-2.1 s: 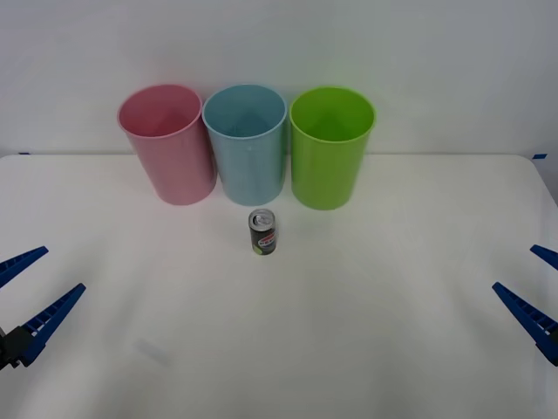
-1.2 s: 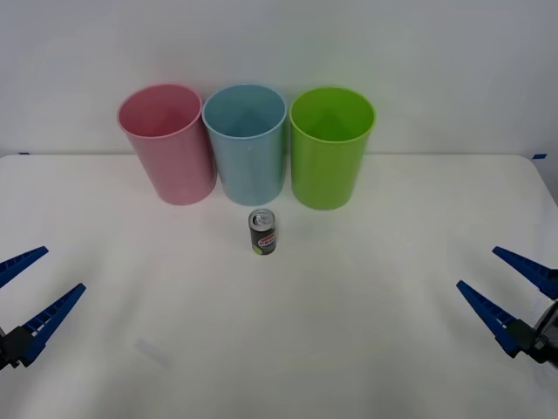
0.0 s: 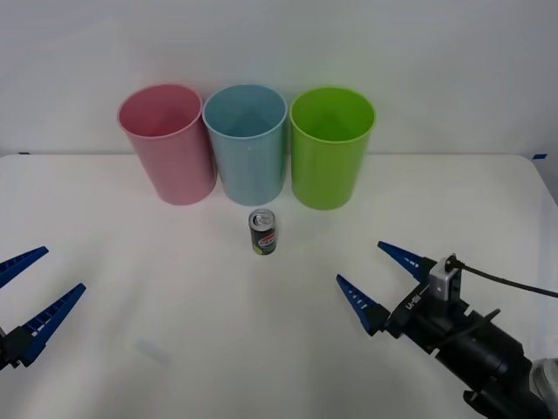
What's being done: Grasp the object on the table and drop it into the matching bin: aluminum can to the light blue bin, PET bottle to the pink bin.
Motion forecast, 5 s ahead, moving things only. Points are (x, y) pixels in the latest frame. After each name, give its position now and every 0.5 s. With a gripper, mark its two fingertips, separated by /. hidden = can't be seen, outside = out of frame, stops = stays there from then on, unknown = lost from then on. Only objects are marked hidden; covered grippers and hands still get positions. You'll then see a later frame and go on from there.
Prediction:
black aluminum soda can: (262, 232) (262, 232) (262, 232) (262, 232) (262, 232) (262, 232) (262, 232) (268, 230) (266, 229) (279, 221) (297, 211)
robot's right gripper: (342, 274)/(380, 244) (311, 270)/(351, 240) (281, 260)/(321, 233) (262, 254)/(302, 228) (249, 247)/(288, 223) (250, 243)/(287, 218) (248, 241)/(286, 216) (258, 232)/(272, 223) (261, 227)/(263, 226) (260, 223)/(262, 222) (289, 211)/(291, 210)

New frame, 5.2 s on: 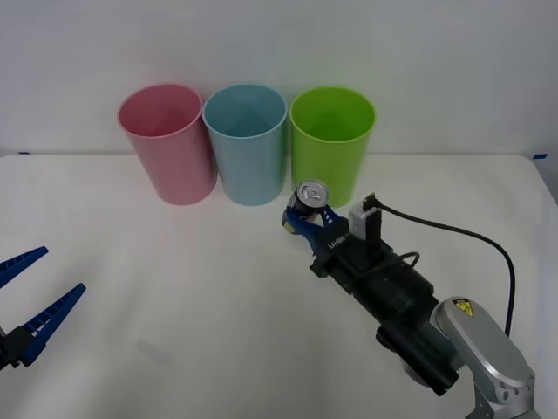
black aluminum soda can: (304, 207) (296, 172) (275, 125) (248, 87) (239, 67) (244, 65) hidden hidden hidden hidden hidden
robot's right gripper: (296, 203)/(298, 202) (290, 170)/(292, 169) (265, 119)/(267, 118) (241, 82)/(243, 81) (227, 62)/(229, 61) (237, 63)/(239, 62) (220, 66)/(257, 59) (221, 75)/(274, 62) (245, 105)/(298, 86) (287, 162)/(338, 133) (335, 208)/(382, 176)

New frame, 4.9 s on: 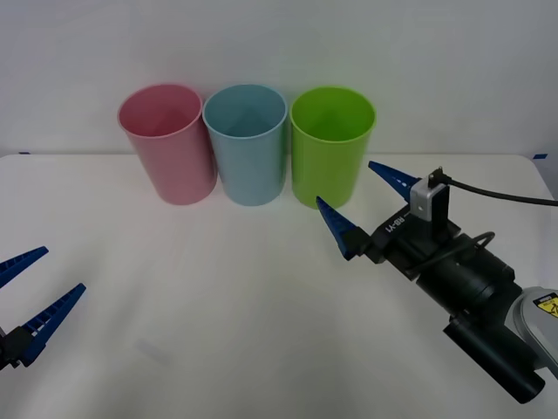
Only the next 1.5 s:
robot's right gripper: (323, 197)/(371, 166) (364, 235)/(409, 202) (401, 272)/(444, 234) (432, 305)/(471, 261)

